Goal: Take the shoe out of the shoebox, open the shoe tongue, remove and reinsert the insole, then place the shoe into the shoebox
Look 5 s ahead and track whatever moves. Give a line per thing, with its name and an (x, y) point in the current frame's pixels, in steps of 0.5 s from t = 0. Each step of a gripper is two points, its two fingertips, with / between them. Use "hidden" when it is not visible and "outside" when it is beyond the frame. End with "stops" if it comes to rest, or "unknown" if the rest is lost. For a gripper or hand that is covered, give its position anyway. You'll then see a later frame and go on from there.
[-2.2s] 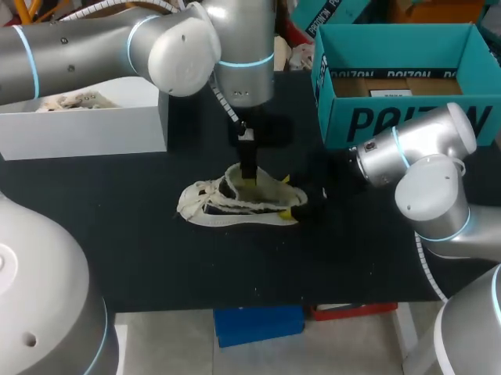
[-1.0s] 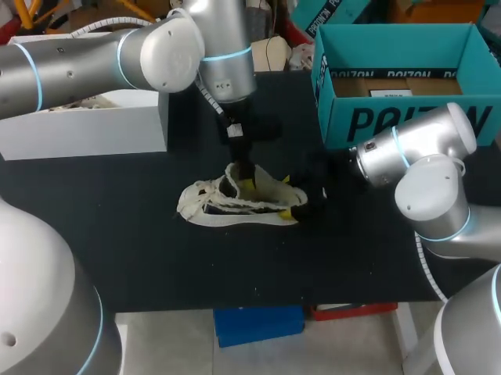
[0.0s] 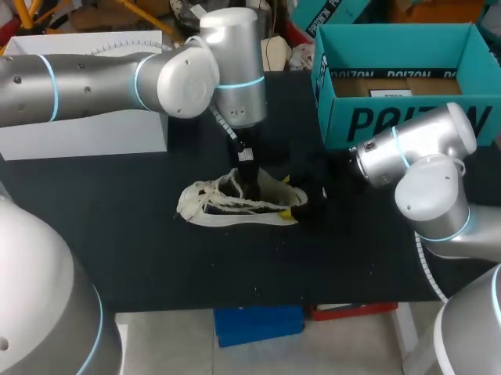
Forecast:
blue and white insole: hidden hidden hidden (243, 208) hidden hidden hidden hidden hidden (246, 203) (250, 198)
robot's left gripper: (257, 211)/(257, 211) (257, 217)/(257, 217) (260, 216)/(259, 221) (257, 212)/(257, 220) (252, 214)/(252, 217) (251, 214)/(251, 223) (251, 213)/(252, 222) (250, 216)/(250, 218) (252, 214)/(252, 216) (251, 205)/(252, 206) (248, 199)/(248, 200)

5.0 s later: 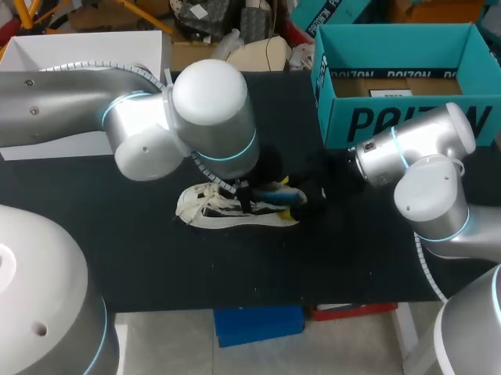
blue and white insole: (250, 198) (253, 201) (255, 201) (256, 201) (259, 198) (268, 184) (277, 166) (285, 127) (279, 118) (290, 112) (302, 105)
robot's left gripper: (248, 199)/(248, 200) (255, 205)/(255, 206) (261, 200)/(262, 215) (278, 202)/(278, 214) (284, 206)/(284, 209) (288, 197)/(288, 200) (310, 150)/(310, 153) (297, 103)/(296, 105) (285, 97)/(284, 99) (290, 75)/(289, 77) (300, 60)/(299, 61)

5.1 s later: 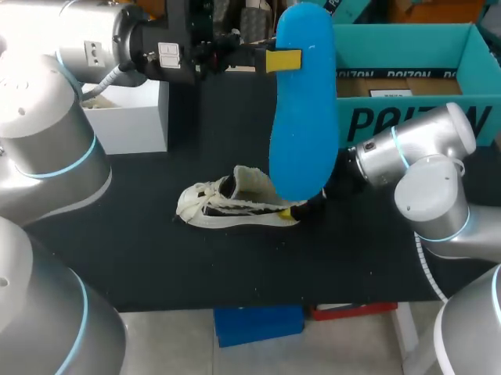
blue and white insole: (305, 104) (313, 93) stops
robot's left gripper: (301, 56)/(300, 57) (306, 40)/(304, 41) stops

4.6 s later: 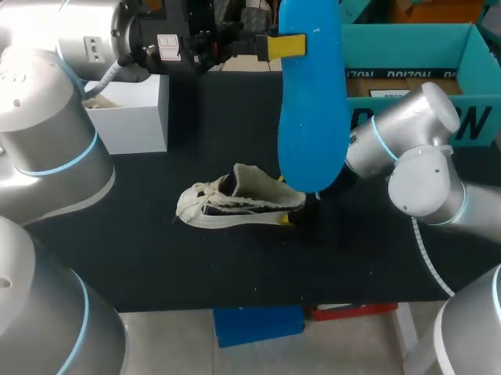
black and white canvas shoe: (240, 200) (240, 200) (240, 200) (240, 200) (240, 200) (240, 200) (240, 200) (241, 199) (243, 198) (251, 189) (276, 158)
robot's right gripper: (277, 221)/(275, 191) (278, 225)/(277, 195) (280, 229)/(279, 199) (299, 225)/(298, 199) (299, 208)/(300, 180) (285, 185)/(285, 157) (264, 190)/(263, 161) (254, 196)/(254, 176) (254, 187)/(254, 186) (257, 184)/(257, 183) (294, 138)/(294, 137)

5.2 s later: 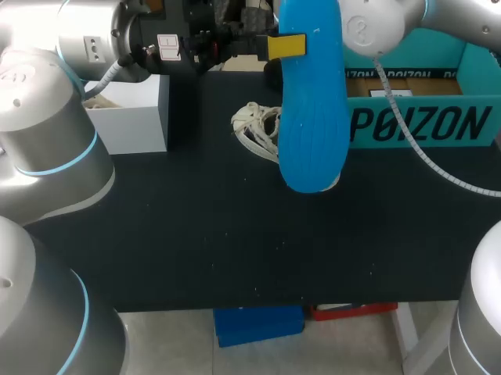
black and white canvas shoe: (287, 143) (287, 141) (270, 160) (259, 169) (255, 173) stops
robot's left gripper: (305, 41)/(304, 42) (305, 41)/(304, 42) (305, 41)/(304, 42) (305, 41)/(304, 42) (305, 41)/(304, 42) (305, 41)/(304, 42) (305, 41)/(304, 42) (305, 41)/(304, 42) (305, 41)/(304, 42) (305, 41)/(304, 42) (312, 66)/(310, 69)
robot's right gripper: (302, 137)/(303, 136) (299, 137)/(300, 137) (284, 160)/(285, 160) (269, 170)/(270, 170) (268, 175)/(269, 175) (255, 161)/(278, 162) (265, 134)/(301, 145) (276, 126)/(305, 147) (284, 116)/(303, 143) (292, 113)/(299, 143) (296, 115)/(296, 143)

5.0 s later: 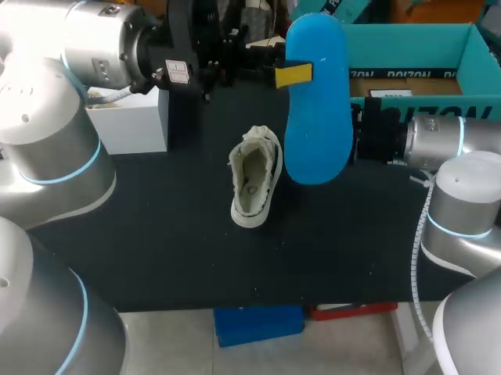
blue and white insole: (319, 99) (313, 129) (312, 142) (297, 164) (283, 191) (276, 209) (271, 219) (264, 220) (257, 221) (256, 200) (262, 166)
robot's left gripper: (312, 66)/(310, 69) (306, 116)/(305, 119) (304, 117)/(304, 120) (294, 149)/(293, 153) (271, 197)/(271, 201) (272, 200)/(272, 204) (253, 240)/(253, 243) (257, 242)/(257, 244) (251, 261)/(251, 262) (251, 239)/(251, 240) (261, 194)/(260, 195)

